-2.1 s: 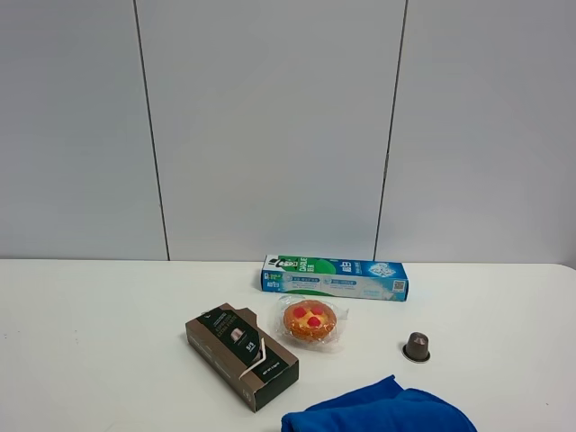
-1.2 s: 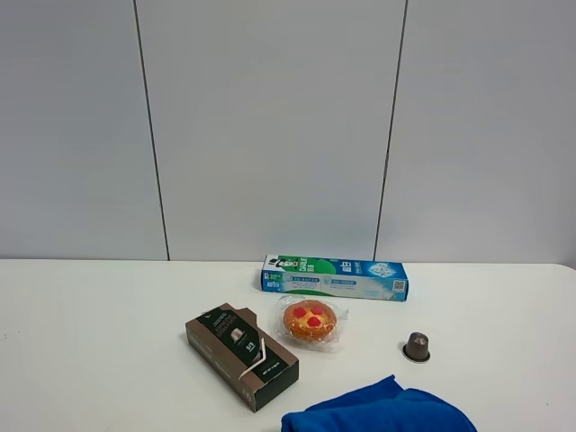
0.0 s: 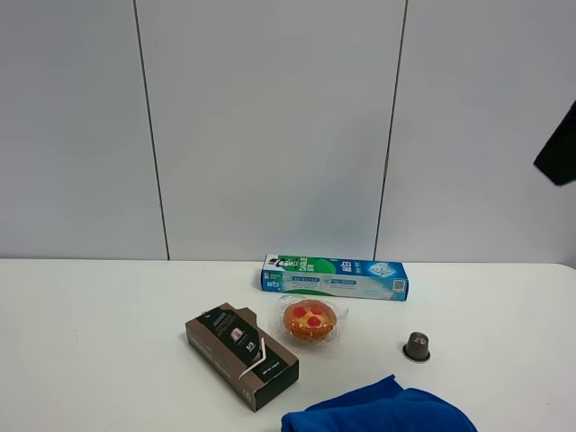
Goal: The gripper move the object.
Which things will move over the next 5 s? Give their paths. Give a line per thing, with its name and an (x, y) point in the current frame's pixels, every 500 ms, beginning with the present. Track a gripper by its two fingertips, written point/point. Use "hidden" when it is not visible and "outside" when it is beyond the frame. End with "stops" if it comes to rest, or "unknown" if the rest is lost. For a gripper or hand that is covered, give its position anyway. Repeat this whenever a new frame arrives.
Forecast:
brown coffee capsule: (417, 347) (417, 347) (417, 347) (417, 347) (417, 347) (417, 347) (418, 347) (417, 327) (403, 290) (256, 202) (177, 283)
black robot gripper: (543, 174)/(574, 131) (493, 254)/(571, 223) (455, 297)/(526, 273) (417, 341)/(481, 323) (400, 347)/(456, 332) (400, 351)/(447, 338) (404, 355)/(439, 345) (405, 334)/(427, 327) (394, 296)/(413, 291) (245, 209)/(266, 204) (167, 294)/(185, 287)

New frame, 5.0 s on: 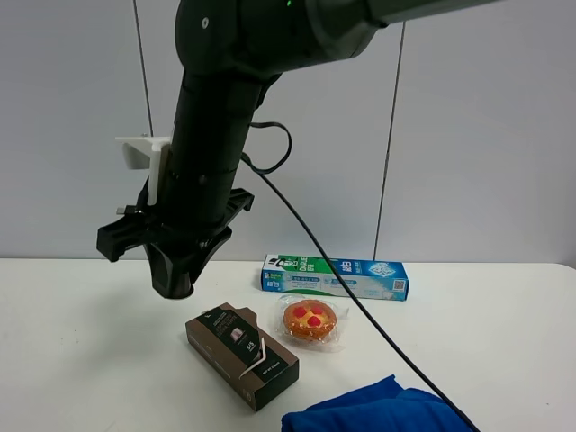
brown coffee capsule: (177, 283) (182, 322) (180, 348) (181, 365) (180, 373) stops
black robot gripper: (167, 294)/(185, 287) (172, 332)/(189, 324) (171, 360)/(187, 349) (171, 374)/(188, 363) (179, 352)/(205, 336) (216, 270)/(253, 248) (253, 188)/(302, 160) outside outside outside outside

